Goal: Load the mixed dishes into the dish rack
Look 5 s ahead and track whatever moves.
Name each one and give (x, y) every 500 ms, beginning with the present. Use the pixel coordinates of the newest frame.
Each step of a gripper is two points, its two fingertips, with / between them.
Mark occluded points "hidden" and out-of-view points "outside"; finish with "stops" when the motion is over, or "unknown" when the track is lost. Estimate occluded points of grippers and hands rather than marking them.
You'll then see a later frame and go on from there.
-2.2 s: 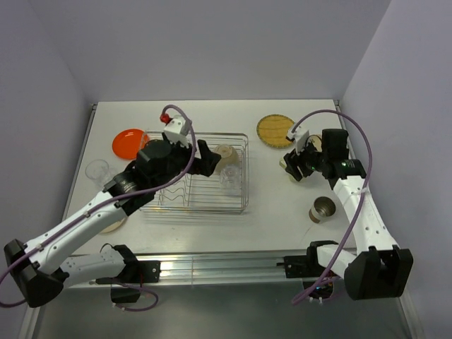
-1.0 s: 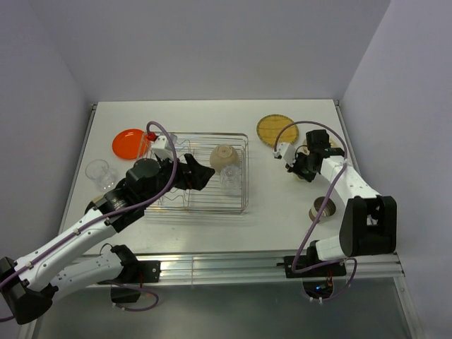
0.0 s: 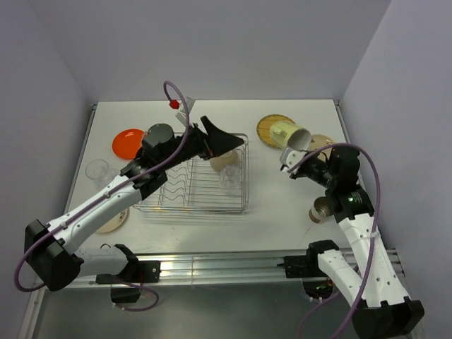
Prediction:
pale green mug: (290, 135) (276, 133) (266, 141) (253, 151) (252, 149) (250, 148) (239, 149) (224, 154) (222, 168) (225, 180) (228, 187)
robot's left gripper: (231, 143)/(243, 140) (248, 153)/(253, 141) (247, 166)/(252, 155) (246, 168)/(251, 160) (246, 167)/(249, 163) (248, 167)/(249, 165) (233, 161)/(234, 160) (212, 170)/(215, 171) (207, 177)/(208, 180) (212, 187)/(212, 191) (216, 189)/(216, 192)
robot's right gripper: (285, 149)/(286, 148) (275, 148)/(275, 147) (263, 154)/(263, 154) (252, 161)/(253, 160) (251, 158)/(252, 158) (254, 158)/(254, 158) (255, 167)/(260, 161) (266, 172)/(274, 161) (276, 171)/(289, 157) (280, 170)/(294, 157) (280, 170)/(296, 157)

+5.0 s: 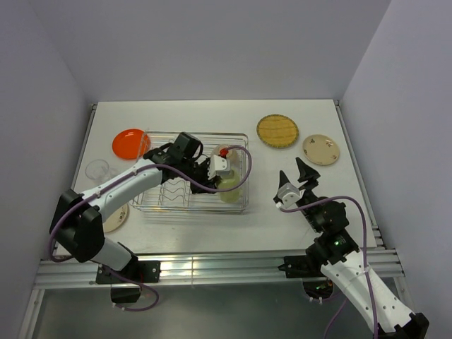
clear drinking glass: (101, 174) (101, 174) (101, 174) (101, 174) (101, 174) (101, 174) (101, 174) (101, 174) (101, 174) (102, 175) (100, 161)
robot's left gripper: (216, 188)/(216, 192) (217, 190)/(217, 194) (219, 193)/(219, 196) (217, 196)/(218, 200) (218, 196)/(218, 200) (217, 185)/(220, 199) (207, 170)/(214, 188) (162, 152)/(186, 158) (95, 168)/(112, 157) (102, 167)/(113, 160) (107, 167)/(108, 167)
robot's right gripper: (280, 170)/(295, 157) (281, 170)/(296, 157) (281, 171)/(296, 159) (280, 171)/(296, 159) (280, 171)/(296, 159) (280, 173)/(295, 160) (272, 185)/(286, 167) (269, 187)/(283, 168) (265, 182)/(278, 164) (268, 182)/(280, 164) (265, 183)/(276, 165)

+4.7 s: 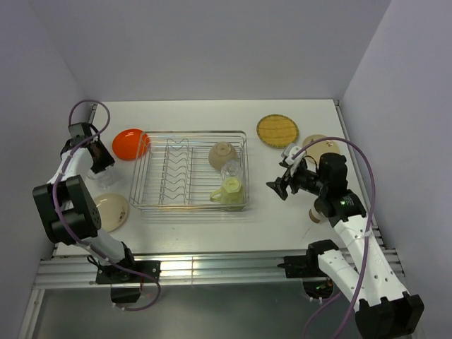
clear drinking glass: (102, 175) (98, 152) (119, 136) (179, 128) (229, 123) (233, 129) (233, 134) (227, 126) (218, 152) (213, 167) (211, 169)
robot's left gripper: (105, 168)/(112, 164) (106, 166)/(107, 166) (126, 110)/(126, 110) (217, 121)/(217, 121) (226, 119)/(226, 119) (231, 126)/(231, 126) (230, 131)/(231, 128) (184, 131)/(199, 127) (139, 162)/(161, 156) (129, 172)/(152, 164) (131, 174)/(154, 166)
robot's right gripper: (267, 182)/(279, 164) (264, 183)/(275, 164) (252, 165)/(262, 155) (246, 130)/(249, 138) (248, 124)/(247, 136) (240, 119)/(241, 130) (237, 124)/(239, 131) (230, 119)/(236, 119) (196, 156)/(205, 143) (204, 171)/(211, 156) (204, 175)/(210, 160)

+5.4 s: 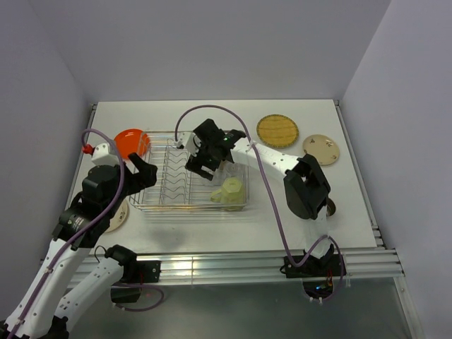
white cup with brown band: (322, 210) (322, 210) (322, 210) (322, 210) (322, 210) (319, 200) (304, 176) (269, 142) (252, 153) (245, 154) (240, 154)
robot's left gripper: (132, 174)/(155, 166) (140, 170)/(162, 164) (179, 158)/(195, 159) (199, 162)/(213, 165) (201, 166)/(214, 169) (201, 164)/(213, 166) (216, 161)/(223, 158) (240, 149)/(239, 143) (245, 151)/(237, 146) (245, 158)/(239, 154) (244, 160)/(240, 156)
robot's right gripper: (204, 176)/(211, 157) (201, 167)/(209, 145) (272, 168)/(285, 148) (325, 193)/(341, 182) (328, 204)/(340, 197) (327, 198)/(327, 198) (311, 166)/(311, 166) (278, 132)/(278, 132) (262, 142)/(262, 142) (251, 146)/(251, 146) (250, 152)/(254, 147)

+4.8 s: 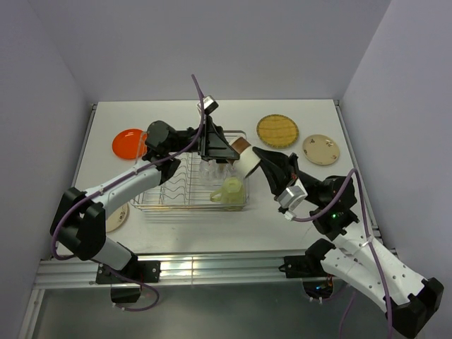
white cup with brown band: (244, 157) (234, 149) (203, 164) (199, 184) (201, 187) (203, 190) stops
robot's left gripper: (244, 159)/(239, 155) (230, 152)/(229, 149) (192, 164)/(206, 163) (187, 180)/(203, 183) (191, 181)/(207, 186) (194, 184)/(210, 189) (195, 185)/(213, 192) (192, 177)/(212, 184) (139, 145)/(159, 136) (119, 167)/(122, 151) (115, 163)/(118, 151)
robot's right gripper: (252, 148)/(252, 148) (246, 167)/(261, 143) (255, 171)/(272, 146) (260, 171)/(279, 147) (260, 171)/(279, 148) (260, 172)/(279, 148) (260, 173)/(278, 149) (260, 174)/(278, 151) (251, 183)/(263, 158) (261, 170)/(273, 156) (268, 171)/(277, 160)

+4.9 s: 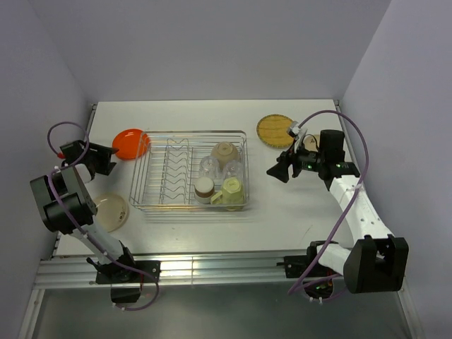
orange plate: (131, 144) (131, 144) (131, 143) (129, 136) (132, 101) (189, 115) (227, 132) (230, 136) (234, 139) (224, 129) (194, 124)
robot's left gripper: (115, 163)/(117, 150) (116, 159)/(118, 150) (119, 154)/(120, 152) (119, 148)/(119, 147) (112, 111)/(112, 110) (186, 117)/(187, 116) (212, 147)/(212, 147) (219, 149)/(220, 149) (219, 153)/(222, 149) (165, 148)/(184, 140) (129, 163)/(152, 152)
robot's right gripper: (267, 171)/(277, 160) (268, 171)/(276, 160) (268, 168)/(275, 158) (269, 167)/(276, 156) (270, 161)/(276, 154) (246, 130)/(257, 129) (245, 125)/(256, 129) (247, 135)/(254, 138) (248, 138)/(249, 138) (232, 117)/(232, 117) (191, 116)/(191, 115)

